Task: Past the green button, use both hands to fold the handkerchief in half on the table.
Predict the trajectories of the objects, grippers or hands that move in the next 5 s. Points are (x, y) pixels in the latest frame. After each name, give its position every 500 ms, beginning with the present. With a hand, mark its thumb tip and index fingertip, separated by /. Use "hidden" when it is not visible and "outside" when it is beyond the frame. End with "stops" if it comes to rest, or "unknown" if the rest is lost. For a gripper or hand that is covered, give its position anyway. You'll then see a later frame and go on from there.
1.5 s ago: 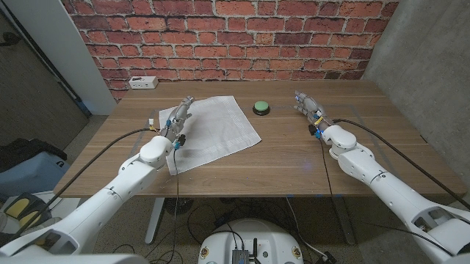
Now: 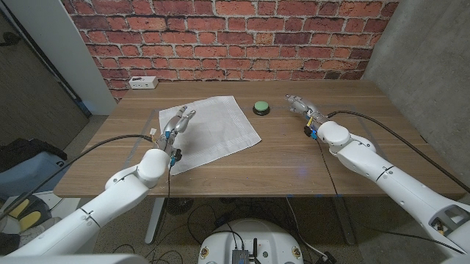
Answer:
left hand: (195, 111)/(186, 106) (193, 116)/(184, 110) (192, 120)/(182, 114) (192, 123)/(181, 117) (192, 128)/(181, 121) (191, 132)/(180, 125) (191, 136)/(179, 129) (190, 142)/(179, 133) (189, 148)/(179, 138) (188, 155)/(179, 143) (185, 161)/(176, 149)
right hand: (290, 110)/(287, 98) (288, 112)/(282, 101) (285, 113)/(277, 105) (280, 113)/(273, 108) (275, 116)/(268, 110) (267, 118)/(265, 113) (262, 121)/(263, 115) (260, 125)/(260, 118) (258, 129)/(257, 121) (257, 133)/(255, 126) (256, 138)/(253, 129)

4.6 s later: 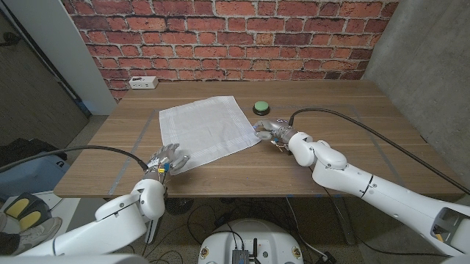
left hand: (188, 156)/(178, 144) (185, 161)/(176, 150) (183, 164)/(173, 152) (182, 165)/(172, 152) (183, 165)/(171, 151) (183, 165)/(170, 150) (183, 163)/(172, 151) (183, 161)/(174, 152) (183, 159)/(175, 152) (184, 157)/(176, 149) (184, 155)/(177, 147)
right hand: (256, 134)/(255, 127) (256, 138)/(253, 129) (257, 141)/(252, 131) (257, 141)/(253, 132) (256, 139)/(253, 132) (255, 138)/(253, 133) (254, 133)/(252, 129) (254, 129)/(252, 124) (255, 125)/(253, 120) (259, 121)/(256, 116) (262, 117)/(259, 112)

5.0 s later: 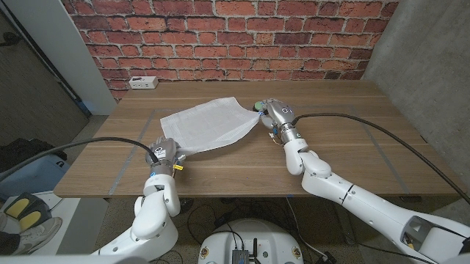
white handkerchief: (208, 127) (213, 126) (218, 129) (221, 133) (224, 136) (225, 137) (225, 137) (225, 136) (224, 134) (223, 134) (220, 135)
left hand: (184, 155)/(177, 147) (186, 149)/(181, 140) (189, 155)/(187, 144) (191, 157)/(189, 146) (190, 158)/(189, 147) (187, 156)/(186, 145) (184, 154)/(183, 145) (180, 149)/(179, 141) (176, 145)/(175, 138) stops
right hand: (262, 117)/(259, 112) (269, 116)/(268, 110) (278, 114)/(277, 109) (280, 112)/(279, 107) (279, 110)/(278, 104) (275, 107)/(274, 101) (272, 103)/(271, 98) (268, 100)/(267, 94) (264, 96)/(263, 91) (262, 95)/(261, 90) (260, 94)/(259, 89)

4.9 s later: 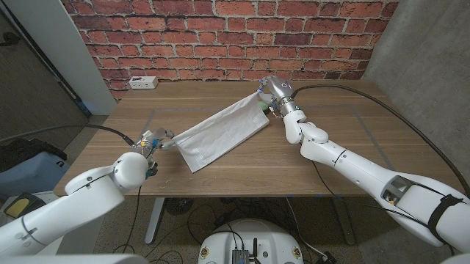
white handkerchief: (222, 133) (213, 142) stops
left hand: (174, 142)/(173, 136) (172, 144)/(168, 138) (171, 142)/(167, 136) (172, 138)/(166, 131) (180, 140)/(170, 131) (187, 146)/(175, 135) (187, 155)/(177, 139) (187, 160)/(178, 142) (188, 166)/(180, 145) (189, 172)/(183, 149) (191, 173)/(189, 152)
right hand: (260, 94)/(259, 89) (258, 95)/(258, 89) (255, 94)/(256, 88) (254, 94)/(256, 88) (255, 97)/(256, 92) (256, 105)/(254, 98) (254, 110)/(252, 104) (253, 114)/(251, 109) (252, 117)/(250, 113) stops

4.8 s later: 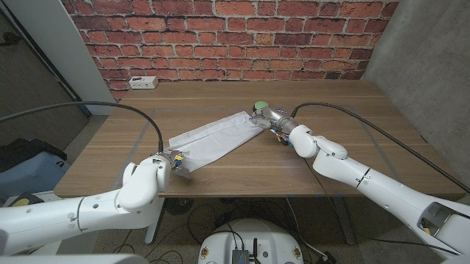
white handkerchief: (211, 142) (214, 140) (215, 144) (215, 144) (215, 144) (215, 144) (215, 143) (213, 142) (203, 141) (195, 140) (196, 140)
left hand: (192, 177)/(188, 153) (190, 166)/(191, 150) (190, 157)/(184, 145) (195, 159)/(187, 144) (197, 164)/(189, 144) (201, 172)/(195, 149) (200, 173)/(196, 153) (198, 172)/(196, 154) (195, 166)/(193, 153) (190, 164)/(188, 152) (186, 162)/(186, 152)
right hand: (252, 120)/(250, 117) (253, 120)/(251, 117) (254, 119)/(253, 116) (253, 118)/(253, 114) (253, 117)/(252, 114) (252, 117)/(250, 114) (251, 116)/(250, 113) (251, 115)/(250, 112) (251, 115)/(249, 112) (249, 117)/(246, 114) (244, 121)/(240, 116)

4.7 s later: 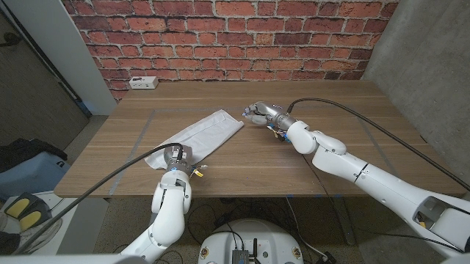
white handkerchief: (194, 140) (197, 140) (197, 139) (196, 139) (198, 136) (199, 133) (203, 130) (208, 128) (211, 127) stops
left hand: (188, 164)/(187, 153) (185, 161)/(186, 151) (183, 158)/(186, 148) (181, 153)/(185, 143) (179, 146)/(184, 137) (177, 139)/(182, 131) (180, 132)/(186, 124) (185, 126)/(192, 118) (193, 123)/(201, 115) (200, 120)/(209, 113) (203, 119)/(212, 112)
right hand: (248, 118)/(245, 114) (242, 122)/(236, 118) (235, 127)/(229, 123) (228, 133)/(222, 131) (228, 137)/(222, 134) (228, 142)/(222, 137) stops

